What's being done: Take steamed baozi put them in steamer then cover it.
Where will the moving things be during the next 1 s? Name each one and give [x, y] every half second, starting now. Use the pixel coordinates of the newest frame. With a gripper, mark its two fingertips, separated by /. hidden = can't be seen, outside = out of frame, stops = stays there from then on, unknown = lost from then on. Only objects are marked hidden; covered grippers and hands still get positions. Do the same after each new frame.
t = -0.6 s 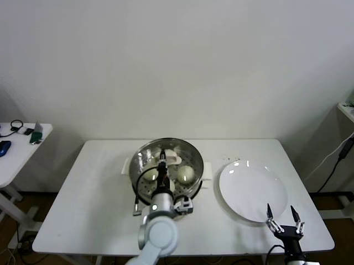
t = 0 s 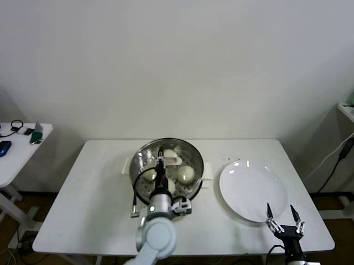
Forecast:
robot's left gripper: [160, 149]/[161, 154] [158, 147]/[163, 162] [145, 151]/[161, 167]

